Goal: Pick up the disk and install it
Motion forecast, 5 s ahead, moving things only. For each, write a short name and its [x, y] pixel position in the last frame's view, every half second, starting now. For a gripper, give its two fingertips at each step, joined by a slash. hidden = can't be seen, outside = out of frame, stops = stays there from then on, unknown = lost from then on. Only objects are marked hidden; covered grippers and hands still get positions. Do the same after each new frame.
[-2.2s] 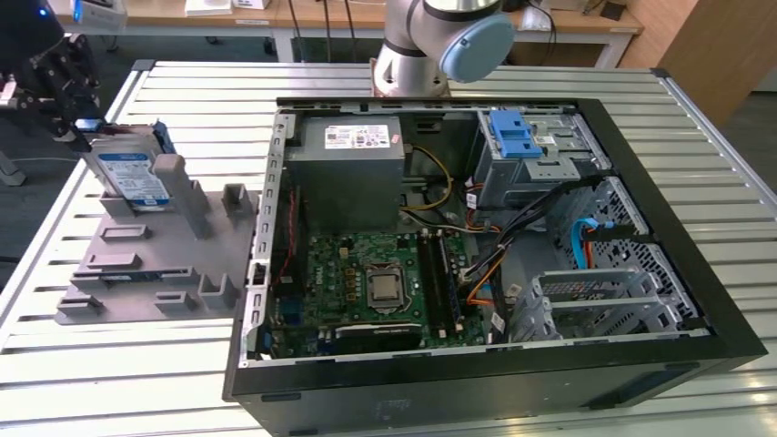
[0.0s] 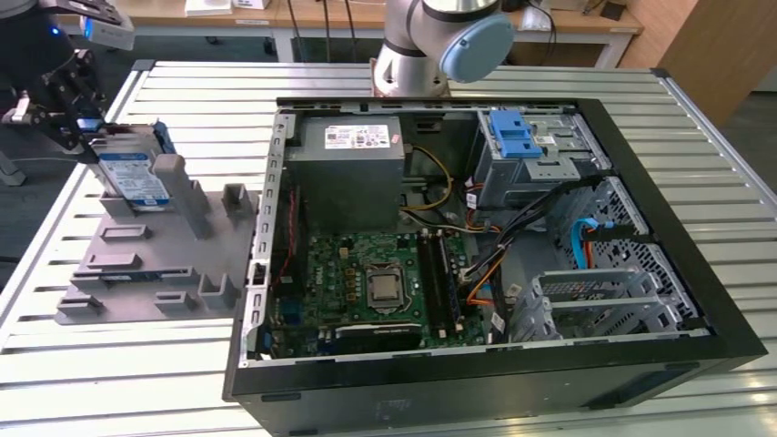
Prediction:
black robot gripper: [91, 161]/[109, 132] [93, 160]/[106, 139] [95, 159]/[103, 144] stops

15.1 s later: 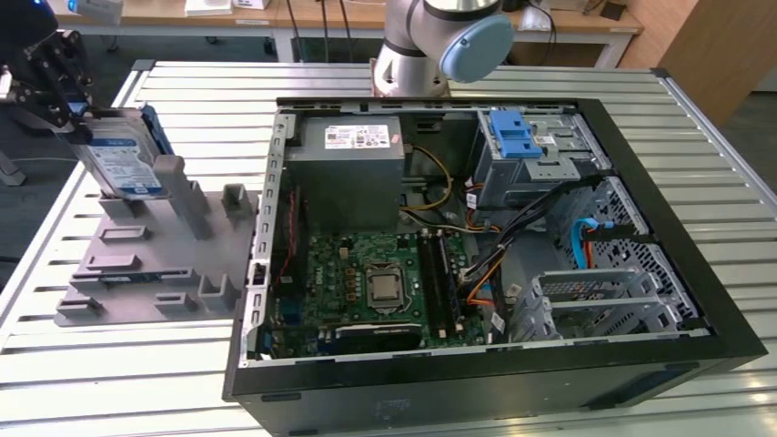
black robot gripper: [84, 143]/[90, 130] [83, 142]/[89, 128] [82, 140]/[88, 127] [82, 140]/[88, 126] [81, 139]/[88, 125] [80, 137]/[86, 124] [79, 136]/[85, 122] [78, 134]/[84, 121] [76, 132]/[83, 119] stops

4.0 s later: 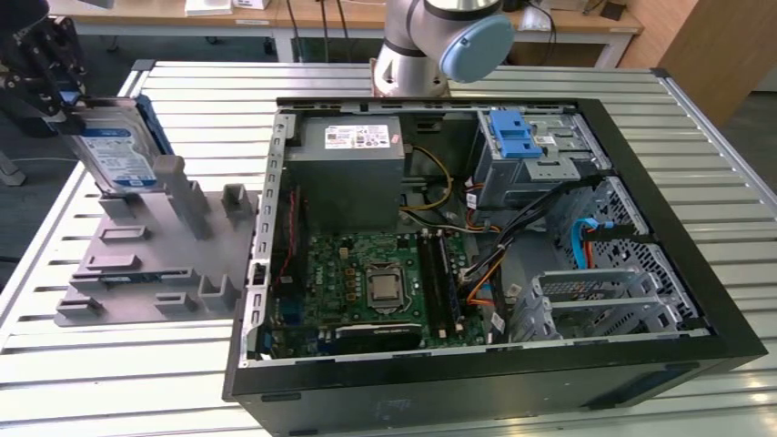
hard disk in blue caddy: [118, 144] [117, 143] [116, 141] [114, 139] [113, 137] [112, 135] [111, 133] [110, 131] [108, 128] [106, 125] [104, 121]
black robot gripper: [76, 132]/[83, 119] [75, 130]/[81, 117] [73, 129]/[80, 115] [72, 127]/[78, 113] [70, 125]/[77, 111] [69, 122]/[75, 109] [68, 120]/[74, 107] [66, 117]/[72, 104] [63, 114]/[69, 100] [60, 110]/[67, 96] [57, 106]/[64, 93]

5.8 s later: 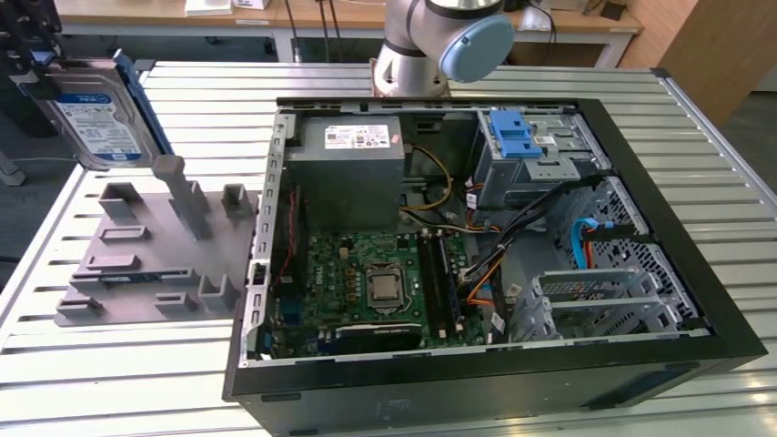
hard disk in blue caddy: [100, 113] [98, 109] [96, 106] [95, 103] [93, 100] [93, 98] [91, 96] [89, 92] [86, 87] [83, 81] [80, 75]
black robot gripper: [51, 98]/[58, 85] [48, 95]/[56, 81] [46, 91]/[53, 78] [43, 87]/[50, 74] [41, 85]/[49, 72] [40, 83]/[47, 69] [38, 80]/[45, 66] [35, 76]/[42, 62] [30, 70]/[38, 56] [25, 63]/[33, 49] [21, 57]/[29, 44]

